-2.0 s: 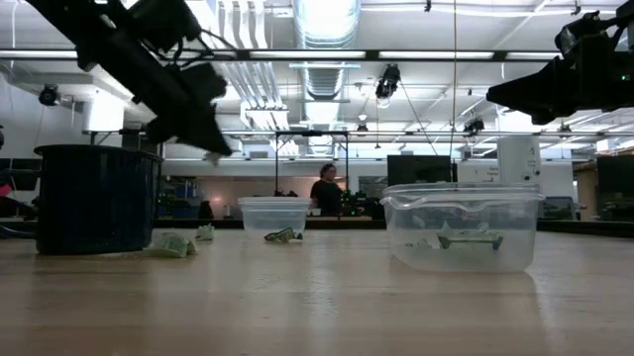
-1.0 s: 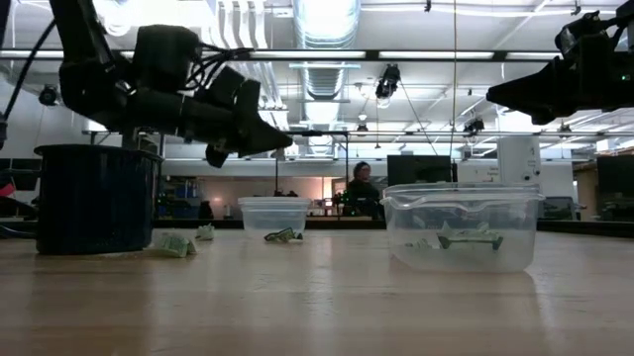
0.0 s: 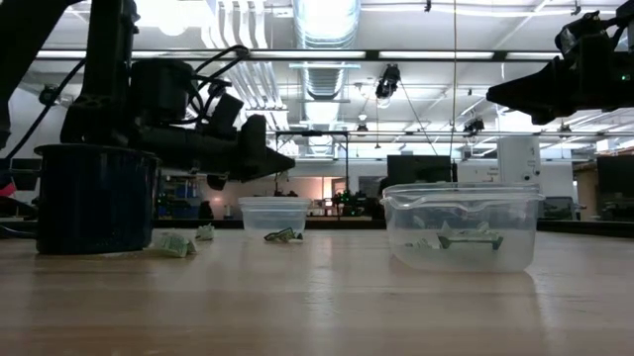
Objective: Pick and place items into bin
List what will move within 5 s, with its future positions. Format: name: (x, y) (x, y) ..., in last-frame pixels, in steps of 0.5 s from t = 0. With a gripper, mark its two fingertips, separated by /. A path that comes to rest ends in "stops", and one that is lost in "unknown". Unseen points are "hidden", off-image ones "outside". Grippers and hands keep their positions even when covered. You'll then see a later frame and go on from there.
crumpled dollar bill: (283, 172) (285, 172) (286, 193) (284, 223) stops
dark blue pot: (97, 200) (97, 200) (97, 200) (97, 200) (97, 200) (97, 200) (97, 200) (97, 200) (97, 200) (81, 199) (61, 199)
robot's left gripper: (289, 165)/(289, 165) (294, 163)/(294, 163) (292, 164)/(296, 162) (290, 165)/(297, 160) (290, 159)/(299, 155) (289, 159)/(301, 152) (282, 161)/(294, 156) (247, 160)/(252, 155) (224, 192)/(227, 189) (216, 210)/(218, 211) (204, 217)/(205, 220)

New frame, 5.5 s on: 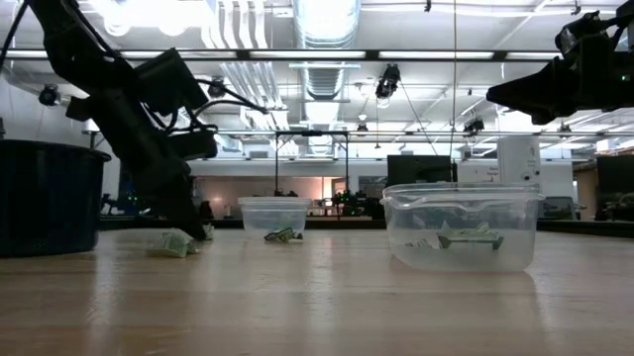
crumpled dollar bill: (204, 232) (206, 232) (208, 232) (210, 229) (215, 215) (226, 191) (244, 169) (260, 165) (267, 170) stops
robot's left gripper: (201, 227)/(202, 231) (205, 233)/(207, 238) (207, 232)/(208, 235) (212, 229)/(213, 229) (220, 213)/(220, 213) (228, 189)/(228, 189) (248, 163)/(249, 163) (274, 154)/(274, 154) (273, 167)/(274, 166) stops

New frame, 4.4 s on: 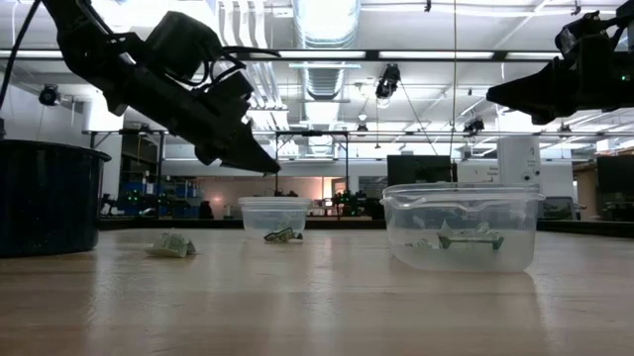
crumpled dollar bill: (267, 170) (266, 171) (266, 173) (265, 220) (265, 230) stops
robot's left gripper: (273, 167)/(274, 166) (272, 168)/(273, 167) (271, 169)/(274, 168) (269, 168)/(277, 167) (271, 167)/(279, 164) (280, 157)/(275, 144) (278, 139)/(261, 122) (259, 134)/(240, 126) (213, 164)/(195, 155) (202, 208)/(184, 206) (192, 239)/(174, 240)

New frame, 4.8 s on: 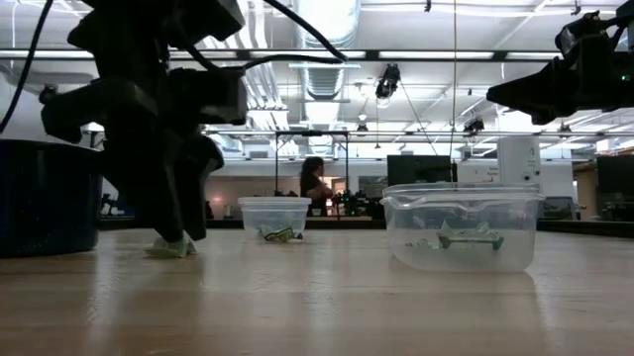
crumpled dollar bill: (171, 245) (171, 245) (162, 245) (199, 223) (291, 172) (294, 148) hidden hidden hidden (271, 226) (271, 226)
robot's left gripper: (203, 225)/(184, 225) (187, 244)/(169, 244) (172, 246)/(166, 246) (192, 233)/(191, 233) (318, 156)/(318, 156) (295, 136)/(295, 137) (283, 163)/(284, 163) (288, 160)/(288, 161) (286, 158)/(289, 164) (282, 152)/(293, 170) (328, 164)/(337, 178)

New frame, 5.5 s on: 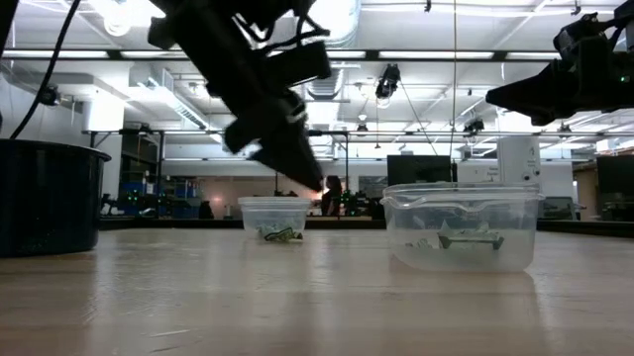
crumpled dollar bill: (283, 235) (283, 235) (283, 235) (283, 235) (283, 235) (285, 235) (288, 235) (304, 220) (319, 194) (291, 153) (284, 158)
robot's left gripper: (319, 169)/(319, 178) (289, 186)/(280, 192) (285, 193)/(277, 198) (285, 197)/(278, 201) (284, 222)/(276, 228) (286, 225)/(279, 232) (287, 231)/(286, 231) (320, 213)/(320, 213) (324, 189)/(324, 189) (291, 152)/(291, 152) (284, 156)/(284, 156)

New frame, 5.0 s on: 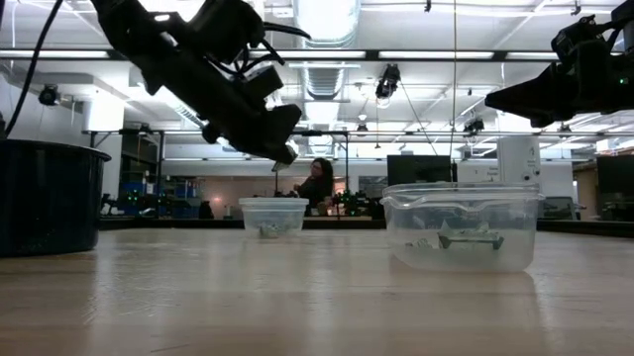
crumpled dollar bill: (284, 158) (277, 167) (278, 222) stops
robot's left gripper: (284, 156)/(284, 156) (278, 163)/(278, 163) (275, 160)/(284, 161) (280, 157)/(291, 157) (310, 142)/(312, 138) (272, 122)/(268, 115) (226, 102)/(220, 93) (201, 94)/(196, 86) (196, 98)/(192, 90) (177, 97)/(172, 89) (166, 87)/(159, 79)

